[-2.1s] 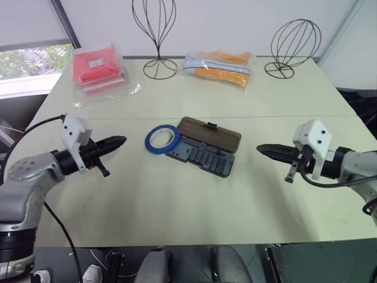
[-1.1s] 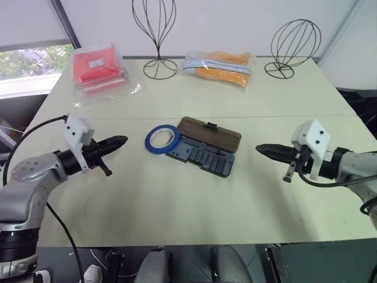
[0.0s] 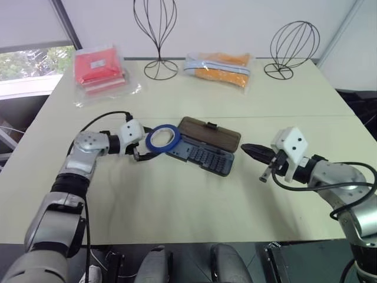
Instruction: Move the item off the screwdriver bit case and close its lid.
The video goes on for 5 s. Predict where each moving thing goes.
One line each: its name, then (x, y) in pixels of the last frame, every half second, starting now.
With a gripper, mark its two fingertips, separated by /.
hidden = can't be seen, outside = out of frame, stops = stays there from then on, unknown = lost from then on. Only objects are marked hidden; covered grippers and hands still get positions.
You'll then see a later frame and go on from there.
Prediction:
blue tape roll: (163, 139) (161, 137) (138, 133) (62, 149) (42, 169) hidden (37, 173) stops
screwdriver bit case with brown lid: (203, 147) (203, 147) (203, 147) (203, 147) (203, 147) (203, 147) (203, 147) (206, 151) (210, 156) (214, 162) (213, 175)
left gripper: (154, 130)/(162, 152) (159, 136)/(163, 152) (143, 141)/(145, 144) (71, 153)/(74, 155) (44, 170)/(52, 173) (80, 115)/(118, 125) (133, 129)/(153, 142) (133, 131)/(154, 144) (130, 132)/(152, 145) (127, 133)/(150, 146) (127, 133)/(150, 146)
right gripper: (241, 146)/(241, 147) (240, 145)/(240, 147) (235, 147)/(235, 149) (219, 152)/(219, 154) (215, 153)/(215, 155) (233, 134)/(230, 137) (240, 117)/(223, 124) (237, 123)/(225, 130) (234, 131)/(227, 135) (232, 139)/(230, 141) (231, 154)/(229, 157)

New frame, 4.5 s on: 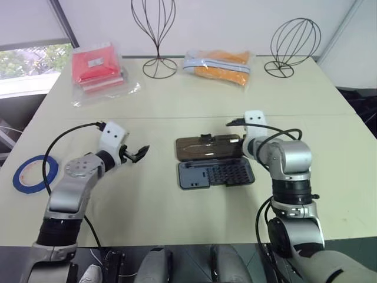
screwdriver bit case with brown lid: (214, 162) (213, 175) (216, 179) (218, 183) (219, 192) (222, 196) stops
left gripper: (127, 133)/(150, 146) (127, 133)/(150, 146) (128, 135)/(150, 148) (127, 136)/(149, 149) (127, 136)/(148, 149) (128, 136)/(150, 149) (151, 147)/(163, 163) (177, 185)/(179, 190) (190, 205)/(190, 208) (195, 210)/(194, 212) (197, 210)/(196, 212)
right gripper: (232, 139)/(230, 141) (231, 154)/(229, 157) (236, 159)/(234, 161) (240, 164)/(239, 166) (243, 170)/(242, 173) (245, 173)/(243, 182) (257, 135)/(235, 152) (252, 128)/(225, 145) (248, 143)/(224, 159) (251, 147)/(231, 164) (246, 153)/(231, 168)

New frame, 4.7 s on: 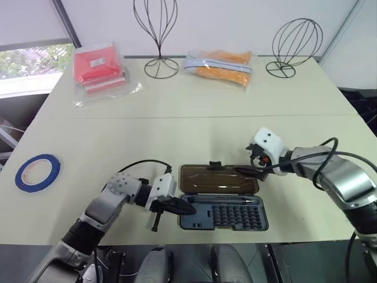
screwdriver bit case with brown lid: (222, 197) (222, 197) (222, 197) (221, 196) (220, 196) (219, 194) (218, 191) (217, 188) (217, 183) (216, 177) (216, 172)
left gripper: (196, 210)/(196, 213) (197, 210)/(196, 212) (197, 209)/(197, 212) (197, 209)/(196, 211) (196, 208)/(195, 210) (194, 206)/(193, 209) (189, 203)/(188, 205) (184, 200)/(184, 202) (180, 184)/(179, 186) (180, 168)/(179, 170) (180, 152)/(180, 154)
right gripper: (250, 152)/(233, 168) (244, 153)/(230, 168) (239, 154)/(227, 169) (233, 159)/(224, 169) (227, 164)/(221, 169) (223, 165)/(219, 168) (219, 163)/(217, 166) (215, 160)/(215, 164) (218, 154)/(218, 158) (221, 149)/(221, 152) (224, 143)/(224, 147)

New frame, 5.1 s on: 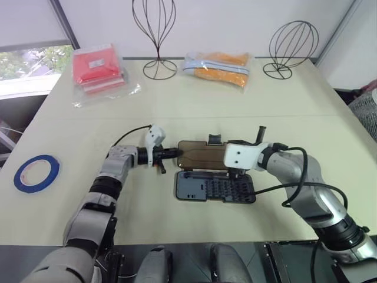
blue tape roll: (37, 173) (37, 173) (37, 173) (39, 172) (44, 169) stops
screwdriver bit case with brown lid: (216, 172) (216, 173) (217, 179) (220, 188) stops
left gripper: (183, 152)/(183, 153) (189, 153)/(189, 155) (193, 159)/(193, 161) (201, 175)/(200, 178) (211, 187)/(210, 189) (210, 181)/(209, 184) (209, 167)/(208, 169) (217, 171)/(216, 173) (219, 172)/(218, 175) (204, 167)/(203, 169) (185, 160)/(184, 163)
right gripper: (224, 143)/(224, 147) (235, 133)/(232, 154) (265, 126)/(254, 156) (296, 133)/(275, 160) (270, 153)/(256, 174) (238, 185)/(234, 194) (224, 212)/(224, 214) (222, 208)/(222, 211) (221, 206)/(221, 208) (234, 200)/(234, 202) (252, 192)/(252, 195)

